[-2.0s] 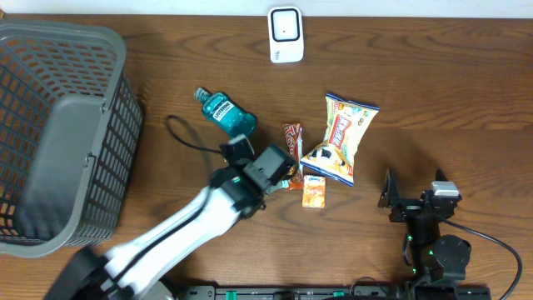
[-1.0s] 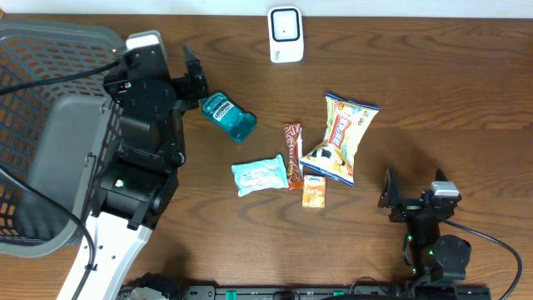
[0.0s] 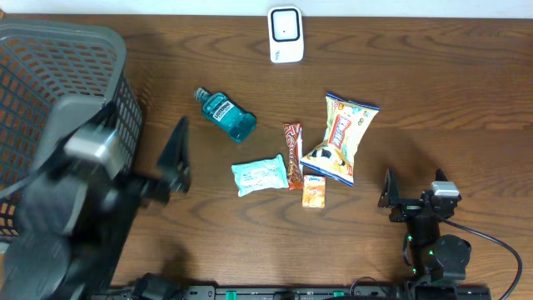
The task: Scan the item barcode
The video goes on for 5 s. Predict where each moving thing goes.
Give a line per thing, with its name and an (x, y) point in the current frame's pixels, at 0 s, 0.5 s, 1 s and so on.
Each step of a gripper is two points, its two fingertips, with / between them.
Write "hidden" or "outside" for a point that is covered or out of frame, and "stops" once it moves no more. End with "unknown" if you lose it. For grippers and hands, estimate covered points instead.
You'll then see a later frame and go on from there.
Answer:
robot's left gripper: (118, 108)/(181, 120) (67, 155)/(131, 159) (73, 198)/(138, 217) (76, 246)/(143, 274) (79, 250)/(145, 277) (47, 279)/outside outside outside/(82, 288) outside outside/(68, 297) outside/(55, 275)
robot's right gripper: (389, 168)/(434, 169) (389, 168)/(434, 169) (389, 168)/(434, 169) (389, 168)/(434, 169) (386, 168)/(429, 169) (340, 206)/(356, 190) (334, 221)/(342, 205) (334, 221)/(342, 206) (337, 210)/(347, 201) (355, 158)/(379, 167) (350, 141)/(385, 153)

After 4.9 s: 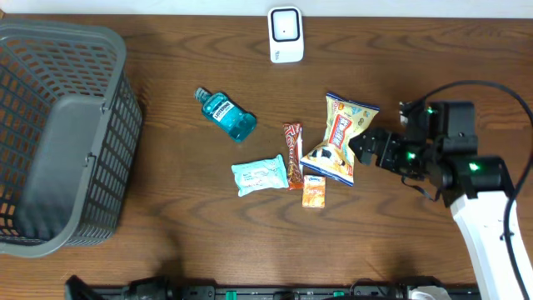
grey plastic basket: (63, 136) (63, 136) (63, 136) (63, 136) (57, 127) stops
robot's left gripper: outside/(68, 274) outside/(20, 279) outside/(36, 225) (43, 207)/(73, 177) (72, 195)/(101, 167) (85, 200)/(113, 171) (99, 218)/(126, 187) (114, 248)/(142, 215) stops
robot's right gripper: (350, 142)/(385, 154) (349, 140)/(386, 151) (314, 144)/(353, 144) (293, 152)/(331, 151) (289, 154)/(326, 153) (287, 155)/(325, 154) (288, 155)/(325, 156) (282, 178)/(319, 181) (289, 207)/(313, 207) (313, 206)/(326, 208) (341, 218)/(351, 223)

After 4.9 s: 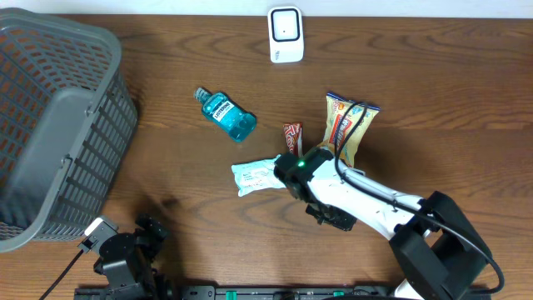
small orange tissue pack: hidden hidden (317, 195) (317, 195) (317, 195) (317, 194) (313, 196) (299, 208) (283, 229) (277, 235) (278, 232)
robot's right gripper: (341, 218)/(351, 223) (322, 203)/(341, 225) (326, 198)/(339, 220) (323, 191)/(334, 212) (328, 196)/(331, 203) (327, 192)/(331, 201) (337, 200)/(337, 200) (298, 213)/(298, 213) (283, 235)/(283, 235) stops

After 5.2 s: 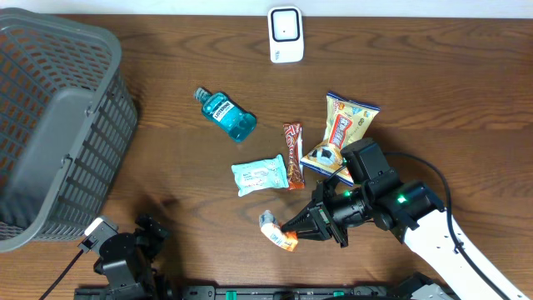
small orange tissue pack: (278, 231) (297, 204) (300, 141) (303, 77) (289, 23) (283, 16) hidden hidden hidden hidden hidden
robot's right gripper: (285, 232)/(285, 232) (306, 203)/(306, 203) (328, 127)/(328, 127) (312, 69)/(312, 69) (297, 13)/(297, 13) (289, 14)/(289, 14) (305, 14)/(305, 14) (481, 46)/(481, 46) outside outside (478, 65)/(489, 96)

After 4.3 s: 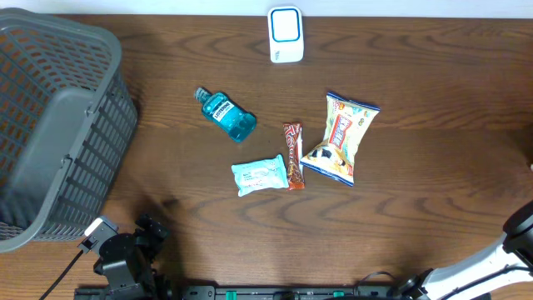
yellow snack bag: (341, 138) (341, 138) (341, 138) (341, 138) (341, 138) (343, 138) (337, 151) (324, 173) (317, 161) (310, 150) (310, 147)
robot's right gripper: outside outside (358, 88)/(379, 106) (300, 128)/(336, 133) (318, 133)/(345, 142) (335, 131)/(354, 136) (329, 141)/(329, 141) (321, 170)/(321, 170) (316, 161)/(316, 161) (308, 145)/(308, 145) (306, 138)/(306, 138)

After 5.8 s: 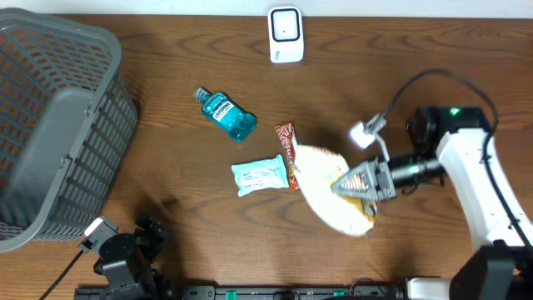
yellow snack bag: (335, 190) (328, 223) (322, 217) (317, 216) (311, 215) (306, 200) (307, 166) (318, 131) (324, 100) (305, 107) (309, 132)
robot's right gripper: (332, 188)/(332, 188) (325, 220)/(325, 220) (319, 214)/(319, 214) (309, 215)/(309, 215) (308, 212)/(308, 212) (304, 199)/(304, 199) (306, 157)/(306, 157) (326, 120)/(326, 120) (314, 96)/(314, 96) (305, 98)/(305, 98) (311, 139)/(311, 139)

